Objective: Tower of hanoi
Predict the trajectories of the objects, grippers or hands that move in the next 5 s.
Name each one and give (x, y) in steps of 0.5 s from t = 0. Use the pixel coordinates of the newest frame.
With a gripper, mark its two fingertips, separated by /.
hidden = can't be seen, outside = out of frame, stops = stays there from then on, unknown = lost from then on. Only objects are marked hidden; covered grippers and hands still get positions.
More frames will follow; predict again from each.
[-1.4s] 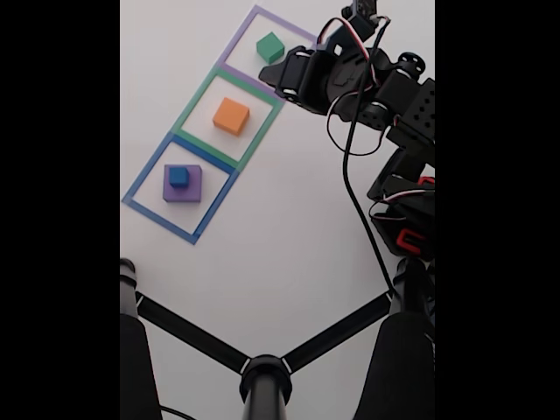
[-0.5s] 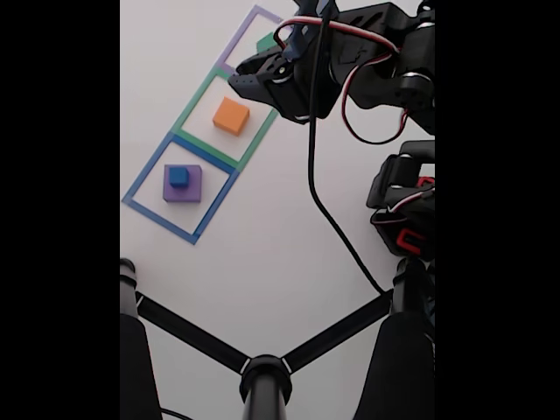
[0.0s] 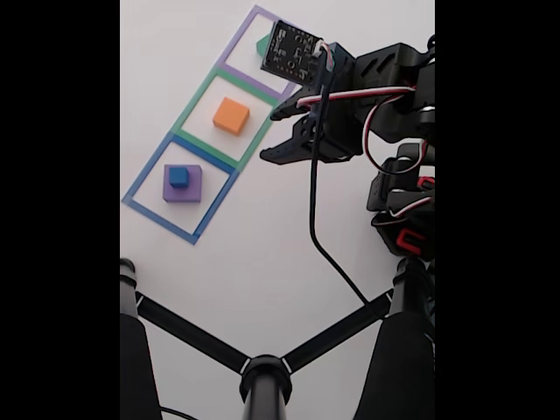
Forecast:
small blue cube: (178, 177) (178, 177) (178, 177) (178, 177) (178, 177) (178, 177) (178, 177) (177, 176) (176, 175) (178, 155) (198, 117)
black robot gripper: (271, 117)/(261, 156) (250, 127)/(241, 175) (229, 137)/(222, 194) (207, 147)/(202, 213) (186, 148)/(182, 213) (179, 159)/(177, 222) (176, 161)/(172, 218) (176, 162)/(172, 205) (176, 164)/(172, 192) (179, 145)/(173, 168) (200, 108)/(191, 130)

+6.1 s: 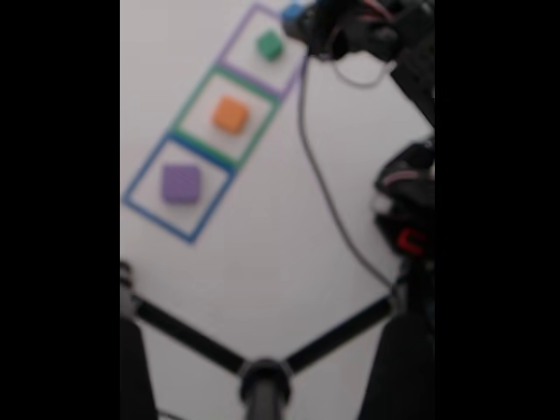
small blue cube: (293, 15) (286, 22) (280, 29) (274, 31) (270, 34) (270, 39) stops
black robot gripper: (299, 11)/(283, 24) (293, 18)/(276, 30) (287, 25)/(269, 36) (282, 27)/(263, 39) (277, 29)/(259, 41) (277, 35)/(258, 46) (278, 31)/(244, 55) (283, 2)/(251, 23) (319, 0)/(294, 31) (330, 29)/(302, 70) (289, 73)/(258, 119)

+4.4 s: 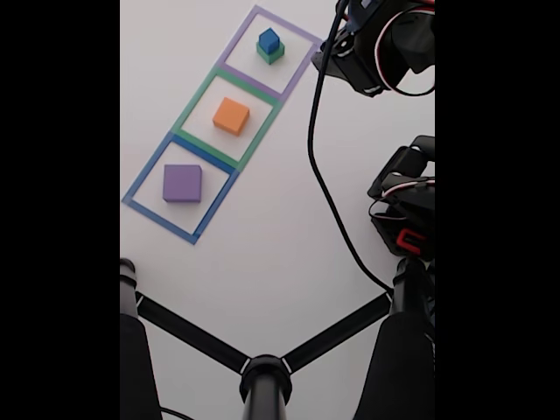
orange cube: (231, 116) (231, 116) (231, 116) (231, 116) (231, 116) (231, 116) (230, 117) (229, 117) (228, 115) (225, 91) (245, 89)
black robot gripper: (339, 19)/(312, 59) (294, 69)/(263, 114) (271, 89)/(240, 142) (258, 85)/(227, 137) (256, 94)/(227, 144) (244, 98)/(218, 149) (239, 102)/(216, 146) (238, 104)/(218, 138) (237, 103)/(218, 132) (235, 79)/(214, 109) (256, 71)/(235, 110)

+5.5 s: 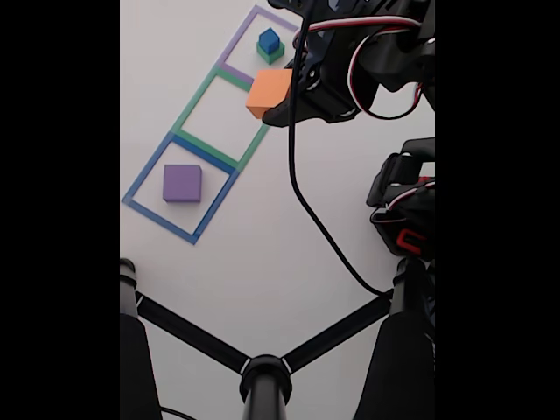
orange cube: (270, 94) (249, 129) (209, 159) (194, 171) (184, 179) stops
black robot gripper: (283, 70)/(263, 118) (260, 108)/(244, 151) (213, 143)/(203, 179) (196, 155)/(189, 191) (185, 163)/(180, 199) (182, 164)/(176, 199) (181, 160)/(173, 202) (175, 152)/(167, 195) (199, 127)/(193, 154) (291, 69)/(281, 82) (337, 28)/(315, 57)

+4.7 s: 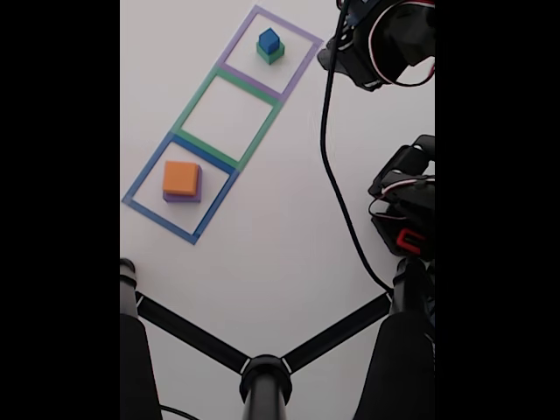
small blue cube: (269, 41) (269, 41) (269, 41) (269, 41) (269, 41) (269, 41) (267, 39) (263, 40) (275, 45) (286, 50) (286, 65)
black robot gripper: (333, 42)/(318, 56) (339, 19)/(312, 57) (318, 23)/(285, 57) (296, 27)/(258, 58) (285, 30)/(246, 57) (277, 32)/(248, 52) (275, 35)/(255, 47) (271, 35)/(253, 48) (283, 39)/(266, 56) (295, 43)/(278, 64) (296, 56)/(280, 80)

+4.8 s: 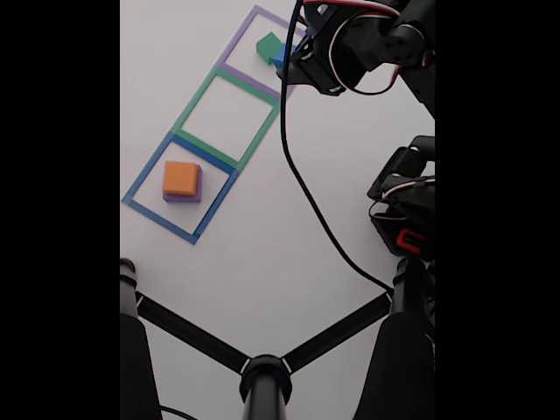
small blue cube: (284, 57) (288, 76) (262, 96) (239, 99) (237, 113) (237, 117) stops
black robot gripper: (294, 48)/(277, 72) (298, 68)/(284, 93) (271, 88)/(255, 108) (248, 91)/(233, 108) (243, 104)/(230, 122) (239, 106)/(224, 129) (242, 90)/(221, 121) (274, 62)/(259, 83) (331, 29)/(321, 43) (341, 20)/(321, 45) (336, 12)/(304, 50)

